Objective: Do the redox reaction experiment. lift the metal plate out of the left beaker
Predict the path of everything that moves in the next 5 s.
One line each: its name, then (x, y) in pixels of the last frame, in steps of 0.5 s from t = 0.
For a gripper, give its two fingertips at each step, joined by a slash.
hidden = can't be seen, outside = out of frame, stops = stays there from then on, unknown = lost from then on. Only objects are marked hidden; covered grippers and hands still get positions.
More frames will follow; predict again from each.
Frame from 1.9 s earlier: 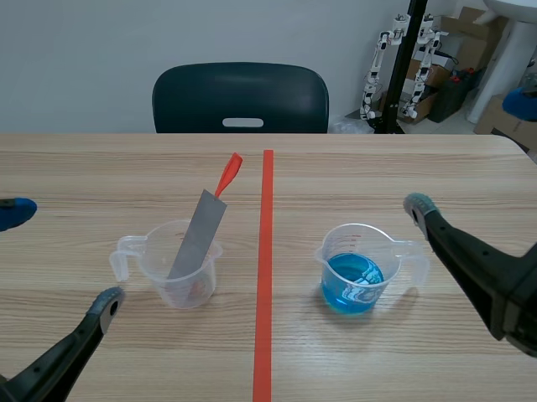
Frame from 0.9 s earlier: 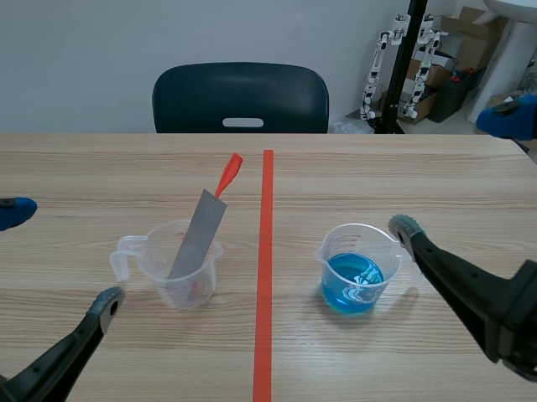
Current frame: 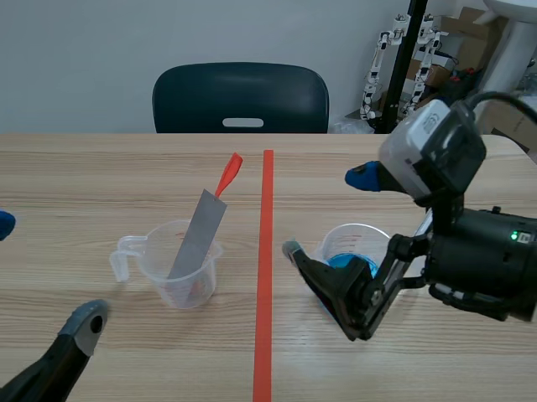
robot's left gripper: outside/(78, 291) (37, 305)/(135, 367) (28, 384)/outside outside outside outside outside outside outside outside outside
robot's right gripper: (295, 246)/(353, 180) (250, 235)/(313, 203) (257, 227)/(324, 205) (262, 204)/(324, 198) (220, 180)/(288, 180) (218, 191)/(281, 194) (197, 182)/(256, 184) (198, 186)/(244, 188) (213, 193)/(235, 194) (213, 196)/(232, 198) (221, 201)/(239, 203)

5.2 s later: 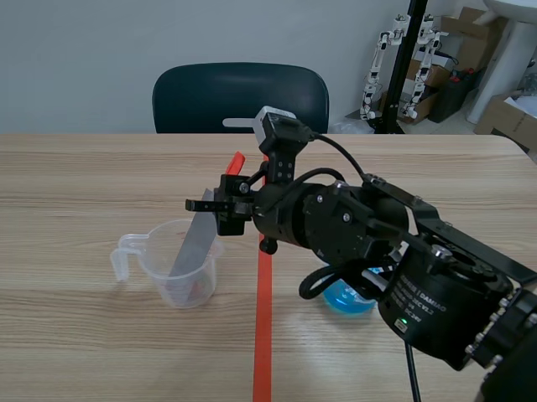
metal plate with red tab: (202, 229) (197, 228) (176, 228) (149, 224) (134, 209) (123, 187) (121, 154) (120, 119) stops
robot's right gripper: (220, 196)/(239, 198) (217, 196)/(219, 196) (179, 201)/(180, 201) (144, 212)/(146, 212) (125, 193)/(127, 192) (116, 141)/(118, 140) (112, 105)/(114, 104) (104, 46)/(106, 45) (100, 64)/(102, 63) stops

